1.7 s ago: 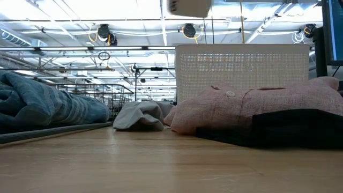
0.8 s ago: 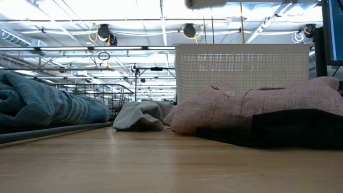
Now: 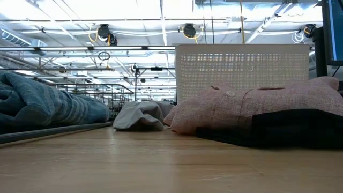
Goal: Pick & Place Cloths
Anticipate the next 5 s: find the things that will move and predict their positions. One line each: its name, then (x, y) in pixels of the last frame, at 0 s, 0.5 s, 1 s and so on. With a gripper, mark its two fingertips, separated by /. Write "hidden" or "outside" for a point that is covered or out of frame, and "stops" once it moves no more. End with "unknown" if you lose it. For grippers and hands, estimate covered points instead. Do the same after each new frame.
dark red garment: hidden (98, 4) (97, 13) (100, 40) (100, 66) (97, 83) (97, 90) (100, 95) (107, 104) (109, 106) (109, 106)
robot's left gripper: outside outside outside (118, 22)/(118, 22) (117, 58)/(117, 58) (119, 74)/(119, 74) (115, 82)/(115, 82) (113, 92)/(113, 92) (111, 92)/(115, 92) (113, 65)/(118, 62) (126, 33)/(129, 29)

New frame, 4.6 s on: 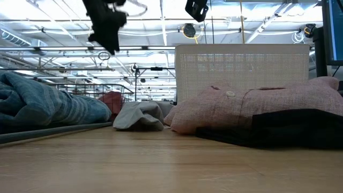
light grey garment: (142, 116) (142, 116) (142, 116) (142, 116) (142, 116) (141, 117) (137, 118) (132, 110) (130, 87) (130, 84) (124, 114)
robot's left gripper: (115, 55)/(119, 52) (129, 34)/(131, 30) (137, 63)/(137, 62) (142, 85)/(143, 87) (138, 103)/(138, 104) (136, 114)/(137, 118) (132, 121)/(132, 121) (131, 93)/(131, 93) (136, 57)/(136, 57) (149, 2)/(149, 2) outside

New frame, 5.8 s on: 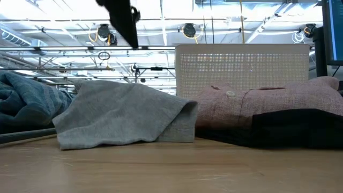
light grey garment: (124, 114) (124, 114) (124, 114) (119, 107) (115, 46) hidden hidden hidden hidden hidden (111, 27)
robot's left gripper: (137, 49)/(133, 38) (146, 64)/(139, 55) (148, 85)/(137, 79) (144, 98)/(140, 97) (132, 6)/(132, 6) outside outside outside outside outside outside

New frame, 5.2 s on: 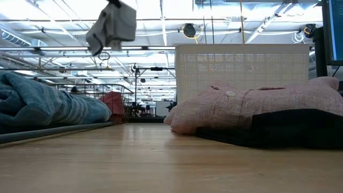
light grey garment: (111, 27) (99, 48) (86, 70) (79, 84) (86, 93) hidden hidden hidden hidden hidden hidden
robot's left gripper: (120, 6)/(120, 6) (107, 34)/(107, 34) (94, 63)/(94, 63) (91, 72)/(91, 72) (95, 74)/(97, 74) (93, 65)/(101, 64) (112, 11)/(113, 8) outside outside outside outside
robot's right gripper: outside outside outside outside outside outside outside outside outside outside (304, 51)/(249, 72)

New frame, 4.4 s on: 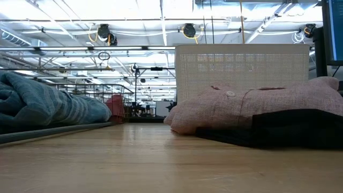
black garment: (281, 130) (281, 130) (281, 130) (281, 130) (280, 126) (258, 68) (236, 12) hidden hidden hidden hidden
folded pink shirt: (257, 107) (257, 107) (257, 107) (257, 107) (256, 107) (249, 103) (243, 102) (244, 107) (246, 112) stops
robot's right gripper: outside (310, 22)/(250, 54) (299, 91)/(252, 93) (281, 115)/(249, 108) (271, 140)/(258, 134) (220, 9)/(220, 10) outside outside outside outside outside

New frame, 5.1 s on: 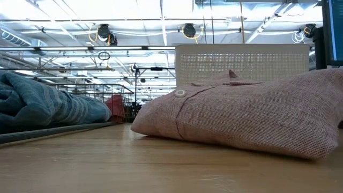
black garment: hidden hidden hidden hidden (195, 11) (164, 7) (166, 8) (172, 8) (176, 6) hidden hidden

